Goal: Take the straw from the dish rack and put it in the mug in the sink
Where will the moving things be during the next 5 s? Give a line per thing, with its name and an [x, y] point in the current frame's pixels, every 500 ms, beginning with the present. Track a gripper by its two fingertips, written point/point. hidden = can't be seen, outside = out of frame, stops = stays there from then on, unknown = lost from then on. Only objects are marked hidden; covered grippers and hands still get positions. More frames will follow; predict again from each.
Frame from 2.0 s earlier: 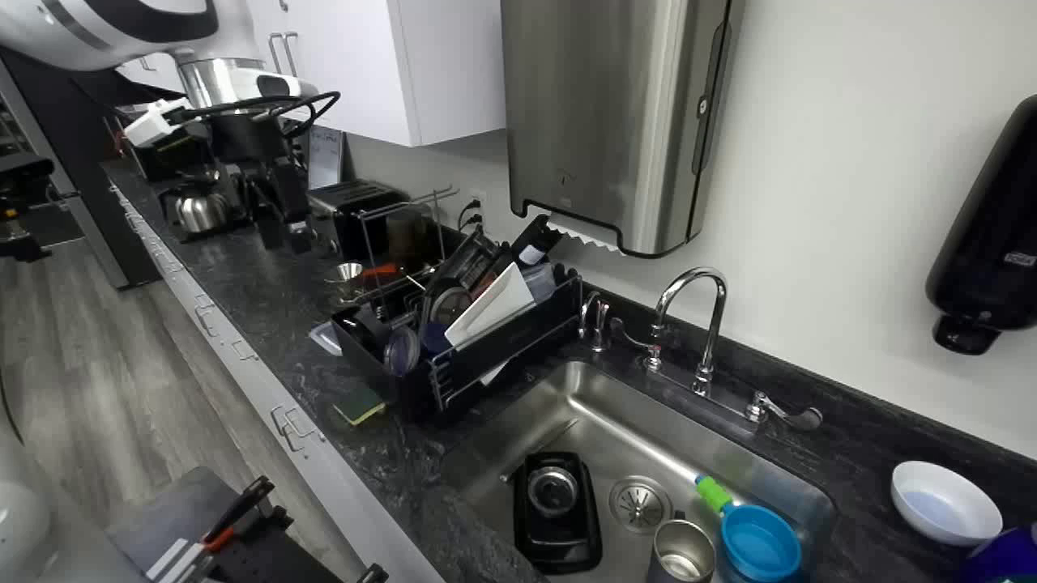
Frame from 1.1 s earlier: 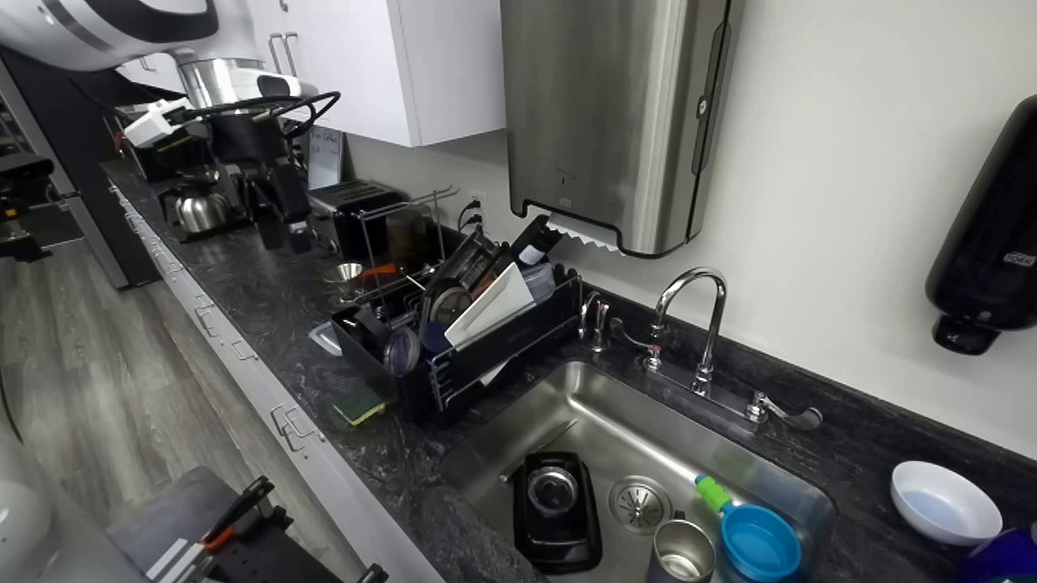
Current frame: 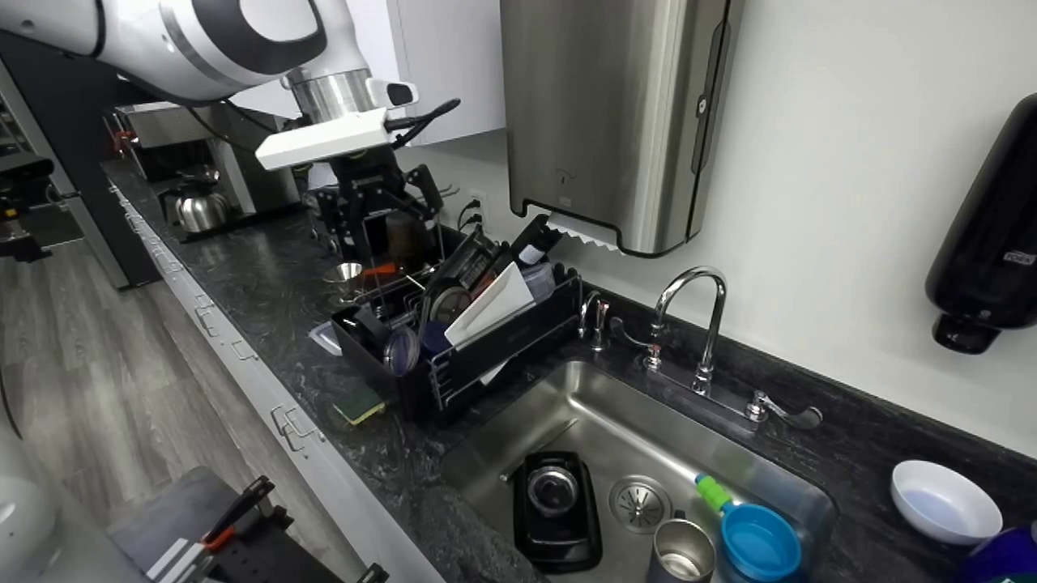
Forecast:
gripper: [431, 244]/[372, 257] [468, 268]/[410, 283] [471, 289]/[421, 305] [471, 287]/[420, 303] [473, 294]/[423, 310] [475, 308]/[427, 326] [471, 304]/[425, 323] [463, 307]/[419, 325] [449, 309]/[406, 325] [443, 306]/[398, 316] [452, 308]/[408, 314]

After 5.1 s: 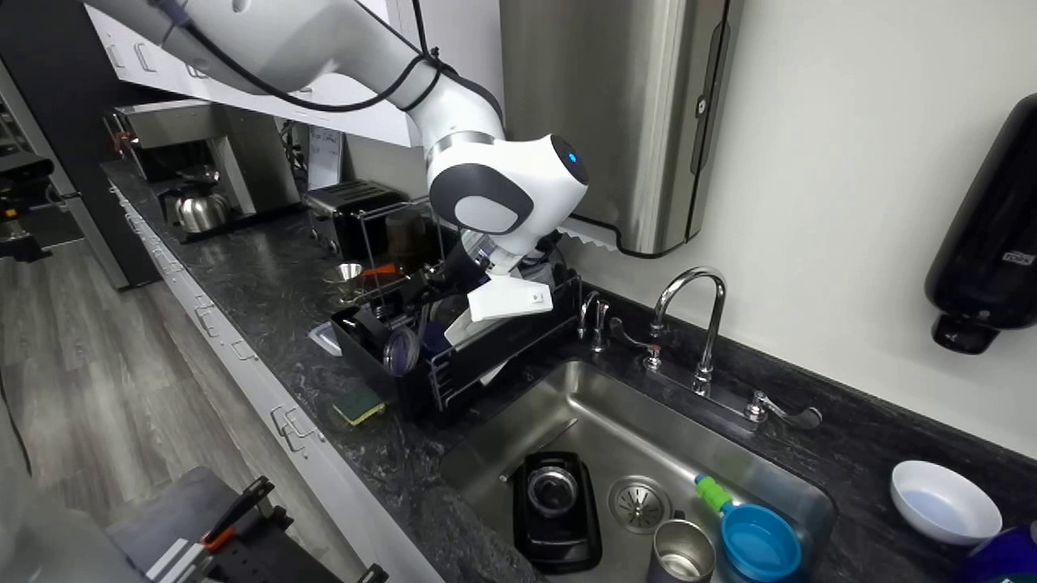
gripper: [455, 309]/[411, 315] [465, 313]/[420, 318] [450, 314]/[405, 319] [438, 310]/[394, 315] [433, 307]/[390, 312] [434, 304]/[391, 310] [441, 303]/[399, 310] [438, 308]/[407, 313] [427, 311]/[417, 313] [422, 311]/[416, 312] [416, 306]/[410, 307]

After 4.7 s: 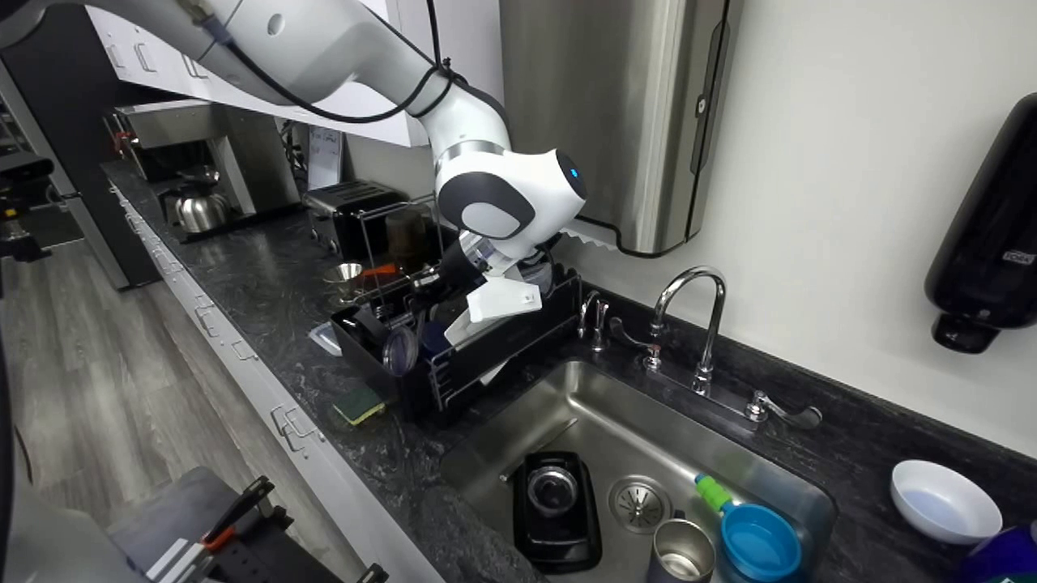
metal straw: [416, 345] [407, 331] [401, 323] [399, 317] [413, 316] [443, 319] [473, 321] [511, 331] [546, 345] [573, 362] [598, 376]
clear round plastic lid: [400, 351] [390, 348] [362, 430] [343, 489] hidden hidden hidden hidden hidden hidden hidden
gripper: [422, 311]/[416, 312] [410, 297]/[404, 298] [397, 278]/[391, 280] [394, 269]/[387, 271] [412, 266]/[405, 268] [436, 264]/[429, 267] [472, 269]/[465, 271] [519, 286]/[511, 287] [559, 306]/[551, 307] [593, 324]/[584, 324] [617, 339]/[609, 338]

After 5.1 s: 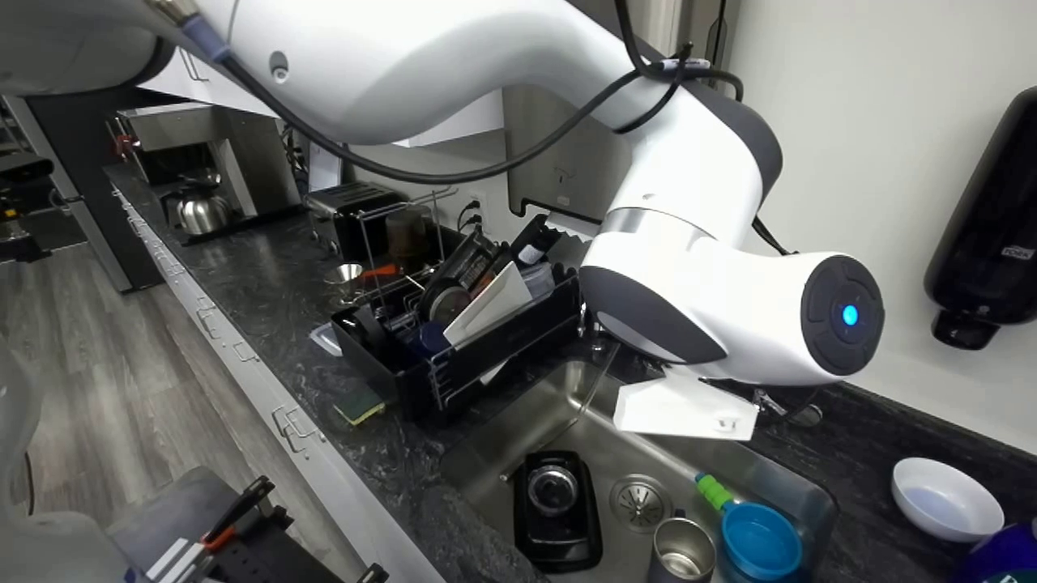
metal straw: [601, 377] [610, 388] [611, 389] [611, 389] [611, 389] [626, 395] [651, 423] [664, 439] hidden hidden hidden
gripper: [620, 340]/[612, 340] [635, 351]/[627, 350] [635, 351]/[627, 349] [635, 351]/[627, 349] [635, 351]/[627, 349] [654, 357]/[646, 355] [685, 390]/[677, 386] [719, 411]/[710, 407] [746, 432]/[737, 428] [738, 443]/[729, 438] [731, 456]/[722, 452]

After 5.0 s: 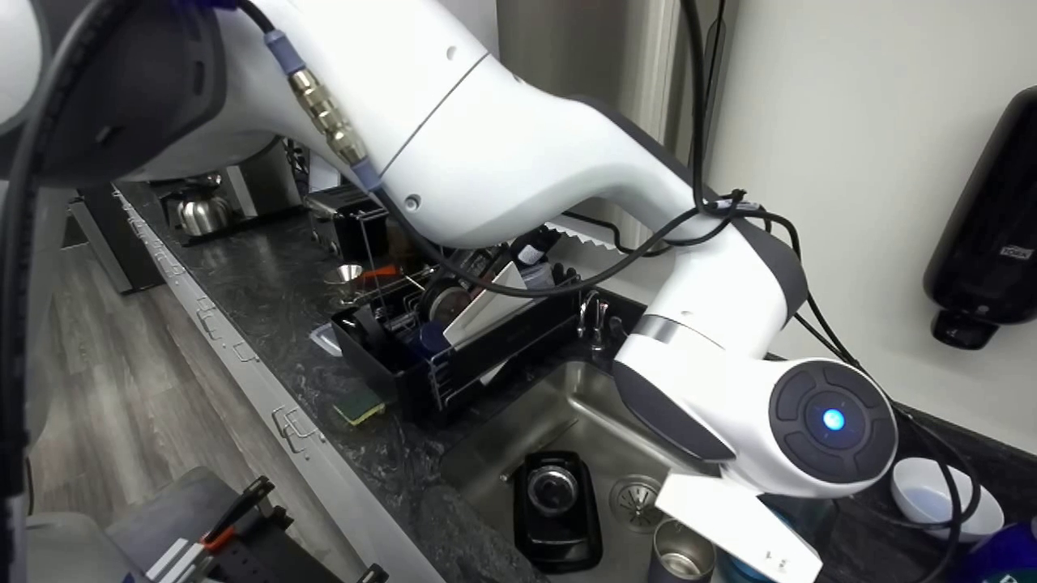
metal straw: hidden hidden hidden hidden hidden hidden hidden [696, 530] [698, 532] [703, 536] [715, 544]
gripper: [731, 456]/[722, 452] [732, 470]/[722, 465] [725, 479]/[716, 475] [719, 482]/[711, 478] [721, 483]/[713, 478] [714, 479]/[706, 475] [704, 484]/[696, 479] [707, 487]/[696, 482] [727, 495]/[683, 473] [746, 508]/[683, 477] [776, 530]/[706, 497]

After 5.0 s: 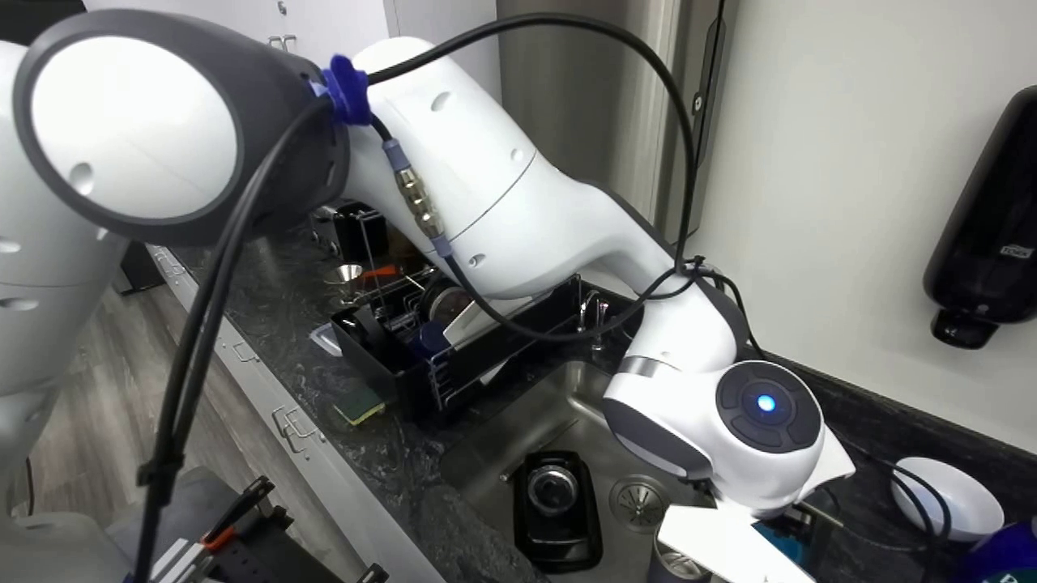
gripper: [776, 530]/[706, 497] [786, 505]/[711, 475] [741, 420]/[669, 399] [670, 398]/[605, 373] [639, 389]/[584, 351] [646, 396]/[591, 356] [652, 423]/[595, 387] [643, 436]/[583, 410] [644, 436]/[579, 422] [615, 444]/[545, 436] [599, 420]/[531, 407]

